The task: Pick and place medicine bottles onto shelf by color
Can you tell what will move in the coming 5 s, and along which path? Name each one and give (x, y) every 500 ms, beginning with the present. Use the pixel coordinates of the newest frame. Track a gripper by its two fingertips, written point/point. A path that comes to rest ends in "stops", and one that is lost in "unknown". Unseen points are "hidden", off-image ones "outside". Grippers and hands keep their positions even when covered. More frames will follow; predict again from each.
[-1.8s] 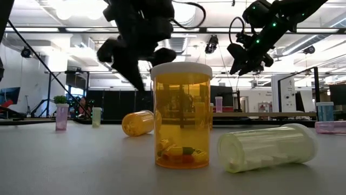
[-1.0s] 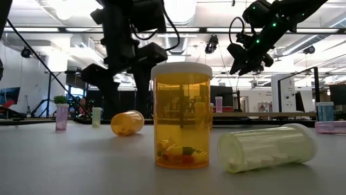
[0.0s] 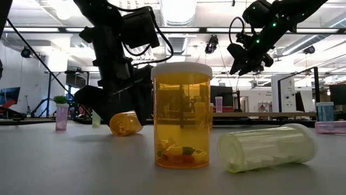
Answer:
small orange pill bottle: (126, 123) (129, 123) (153, 109) (174, 98) (173, 105) (171, 111) (169, 116) stops
robot's left gripper: (117, 138)/(141, 132) (129, 133)/(146, 128) (157, 116)/(168, 113) (174, 88)/(182, 86) (169, 97)/(177, 96) (174, 106)/(182, 105) (174, 110)/(182, 109) (169, 114)/(180, 113) (169, 83)/(183, 76) (172, 58)/(182, 48) (170, 53)/(180, 42)
robot's right gripper: (231, 75)/(238, 76) (231, 75)/(238, 76) (231, 75)/(238, 76) (231, 75)/(238, 76) (231, 75)/(238, 76) (231, 75)/(238, 76) (231, 75)/(238, 76) (231, 75)/(238, 76) (231, 75)/(238, 76) (227, 70)/(235, 71) (213, 61)/(220, 67)

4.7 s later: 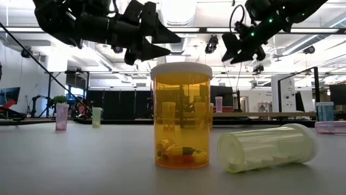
orange pill bottle: (205, 116) (205, 116) (205, 116) (205, 116) (205, 116) (205, 116) (205, 116) (205, 116) (209, 111) (232, 87) (243, 98)
robot's left gripper: (170, 52)/(180, 41) (170, 52)/(180, 43) (170, 55)/(179, 46) (170, 57)/(179, 48) (170, 58)/(179, 50) (169, 61)/(178, 54) (168, 65)/(177, 58) stops
robot's right gripper: (222, 62)/(230, 64) (208, 60)/(211, 68) (201, 66)/(203, 74) (207, 78)/(206, 81) (206, 86)/(208, 88) (209, 103)/(208, 103) (203, 108)/(204, 107) (199, 118)/(200, 115) (203, 107)/(204, 106) (227, 88)/(231, 86) (237, 102)/(244, 101)

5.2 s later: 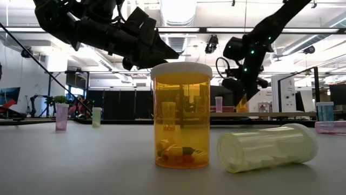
robot's left gripper: (169, 64)/(178, 57) (169, 64)/(178, 57) (168, 64)/(178, 57) (169, 64)/(178, 57) (169, 64)/(178, 57) (169, 64)/(178, 57) (168, 64)/(178, 58) (167, 67)/(176, 62) (159, 57)/(165, 49) stops
robot's right gripper: (235, 107)/(242, 106) (229, 108)/(236, 107) (232, 110)/(239, 108) (231, 110)/(238, 108) (232, 110)/(238, 108) (231, 109)/(239, 107) (234, 86)/(242, 85) (219, 57)/(224, 61) (251, 79)/(255, 83) (287, 85)/(293, 87) (311, 80)/(318, 83)

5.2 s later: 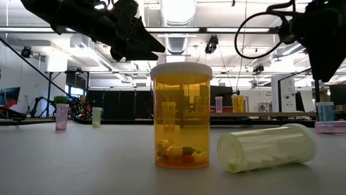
blue pill bottle: (325, 116) (325, 116) (325, 116) (326, 116) (328, 115) (328, 115) (323, 112) (286, 99) (235, 92) (218, 101) (210, 102)
robot's left gripper: (158, 57)/(164, 50) (158, 57)/(164, 50) (161, 49)/(168, 40) (162, 48)/(169, 39) (161, 49)/(168, 40) (161, 49)/(168, 40) (161, 49)/(168, 40) (161, 49)/(168, 40) (161, 49)/(168, 40) (160, 53)/(167, 44) (159, 53)/(166, 45)
robot's right gripper: (320, 78)/(328, 81) (328, 76)/(337, 78) (333, 93)/(338, 90) (317, 97)/(322, 95) (322, 105)/(326, 101) (327, 108)/(330, 105) (329, 107)/(330, 106) (288, 85)/(291, 86) (230, 86)/(231, 86) (216, 96)/(218, 96) (210, 96)/(211, 95)

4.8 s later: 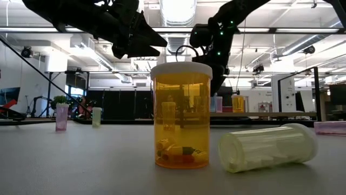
blue pill bottle: (211, 102) (209, 103) (206, 103) stops
robot's right gripper: (212, 96)/(213, 96) (206, 95)/(208, 94) (204, 94)/(205, 93) (204, 95)/(205, 95) stops

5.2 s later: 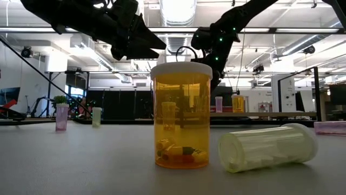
pink pill bottle: (62, 117) (62, 117) (62, 117) (62, 117) (62, 117) (62, 117) (62, 117) (63, 117) (67, 117) (107, 111) (147, 106)
robot's left gripper: (158, 55)/(165, 47) (158, 55)/(165, 47) (158, 55)/(165, 47) (161, 50)/(168, 40) (99, 81)/(107, 77) (64, 98)/(78, 98) (56, 111)/(70, 115) (61, 111)/(71, 114) (64, 112)/(70, 113) (89, 104)/(94, 103) (171, 84)/(175, 82)
robot's right gripper: (205, 98)/(206, 97) (205, 98)/(207, 97) (207, 96)/(209, 95) (211, 75)/(214, 75) (219, 60)/(222, 61) (222, 68)/(224, 69) (220, 68)/(222, 68) (220, 68)/(222, 68) (220, 68)/(222, 68) (220, 68)/(222, 68) (219, 65)/(220, 66)

